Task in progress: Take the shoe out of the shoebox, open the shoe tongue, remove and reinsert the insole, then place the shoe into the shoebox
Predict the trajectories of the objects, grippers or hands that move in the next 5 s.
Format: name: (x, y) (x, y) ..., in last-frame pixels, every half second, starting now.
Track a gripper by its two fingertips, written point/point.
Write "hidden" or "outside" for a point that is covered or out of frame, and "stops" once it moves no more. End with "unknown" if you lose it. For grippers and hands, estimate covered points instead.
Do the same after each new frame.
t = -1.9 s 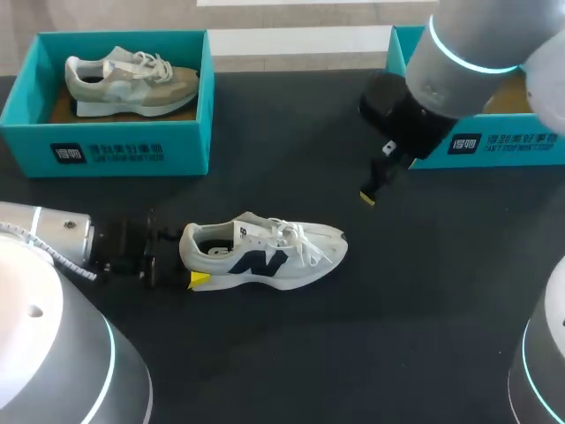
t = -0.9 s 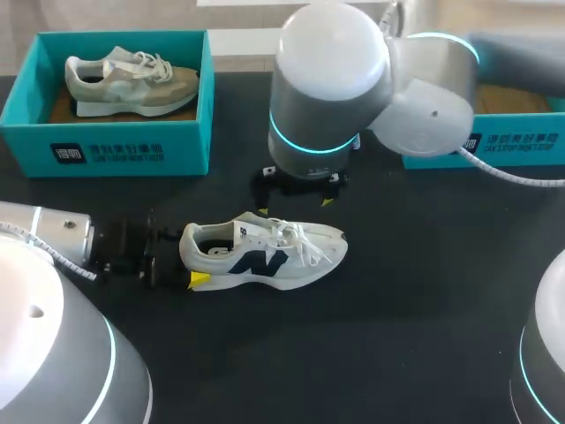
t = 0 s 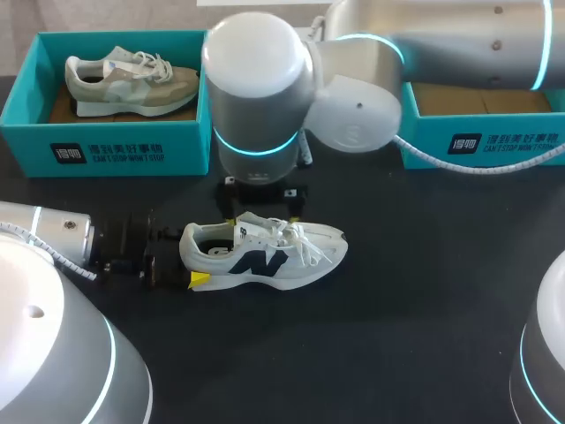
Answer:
robot's right gripper: (237, 225)/(286, 223) (218, 240)/(266, 236) (229, 248)/(273, 239) (263, 242)/(283, 235) (287, 233)/(288, 233) (321, 234)/(322, 234) (331, 241)/(358, 235) (310, 219)/(357, 211) (265, 186)/(315, 170) (220, 184)/(244, 168) (220, 180)/(221, 180)

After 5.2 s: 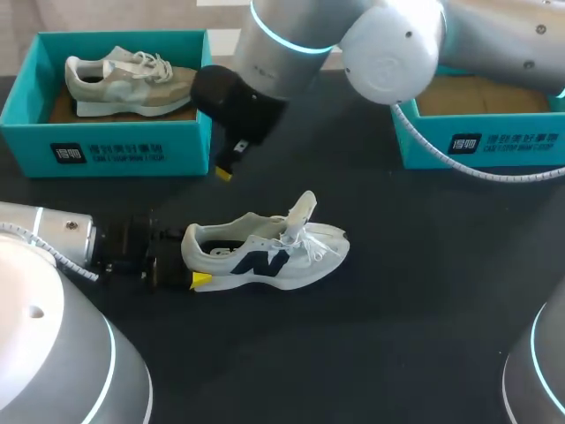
robot's right gripper: (223, 180)/(223, 180) (230, 184)/(230, 184) (233, 213)/(233, 213) (230, 240)/(230, 240) (237, 249)/(237, 249) (238, 257)/(241, 240) (239, 262)/(240, 254) (245, 249)/(245, 249) (248, 226)/(248, 226) (234, 229)/(234, 229) (239, 243)/(242, 233)

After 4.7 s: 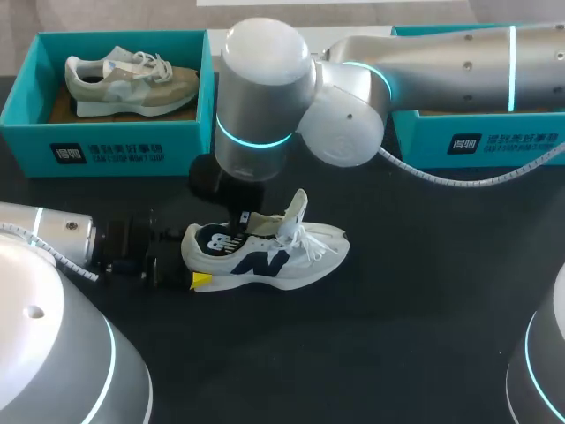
robot's right gripper: (237, 237)/(237, 237) (239, 243)/(241, 234) (239, 245)/(239, 245) (242, 232)/(242, 232) (241, 246)/(241, 246) (236, 252)/(240, 236) (233, 260)/(237, 241) (235, 261)/(239, 243) (234, 265)/(240, 241) (234, 254)/(239, 235) (236, 258)/(239, 246)

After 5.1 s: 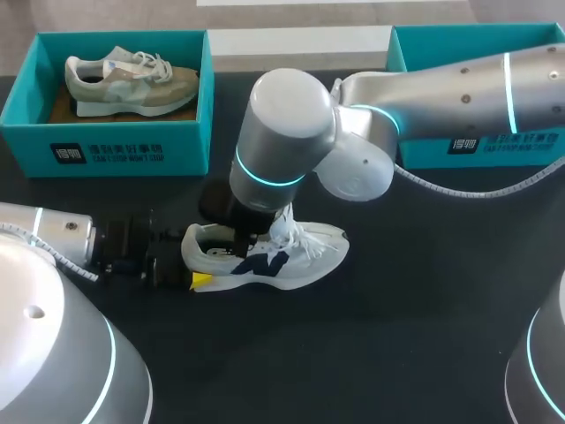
black insole: (263, 256) (263, 256) (262, 255) (263, 256) (263, 255) (264, 253) (266, 248) (258, 243) (241, 240) (231, 237) (231, 236)
robot's right gripper: (237, 258)/(240, 245) (239, 259)/(241, 248) (238, 260)/(237, 245) (236, 262)/(236, 260) (238, 260)/(238, 258) (247, 249)/(247, 249) (253, 237)/(253, 237) (250, 227)/(250, 227) (222, 218)/(222, 218) (202, 222)/(202, 220) (215, 217)/(216, 204)

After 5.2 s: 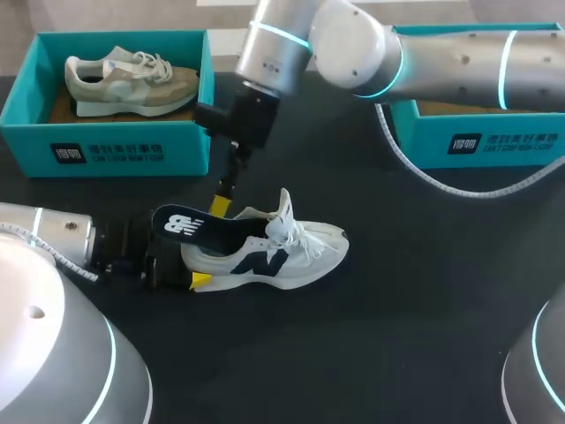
black insole: (230, 236) (230, 236) (231, 236) (232, 236) (222, 229) (199, 200) (191, 183) (203, 164) (224, 140) (235, 128) (251, 120)
robot's right gripper: (217, 220)/(220, 207) (212, 224)/(213, 214) (208, 232)/(206, 227) (205, 240)/(203, 238) (198, 239)/(198, 239) (161, 188)/(161, 188) (164, 191)/(164, 191) (171, 137)/(171, 137) (193, 113)/(193, 113) (203, 96)/(203, 97) (209, 87)/(209, 88)

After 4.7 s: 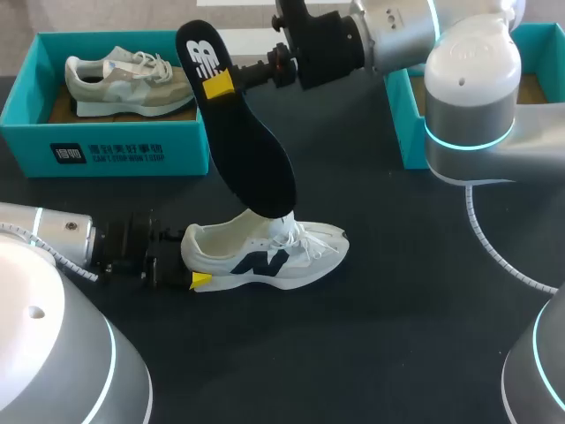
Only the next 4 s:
black insole: (238, 125) (260, 116) (305, 116) (291, 131) (298, 136) (312, 144) (314, 144) (315, 140) (315, 140)
robot's right gripper: (205, 96)/(205, 97) (231, 83)/(231, 84) (278, 76)/(278, 77) (270, 82)/(270, 83) (276, 84)/(277, 85) (289, 91)/(290, 92) stops

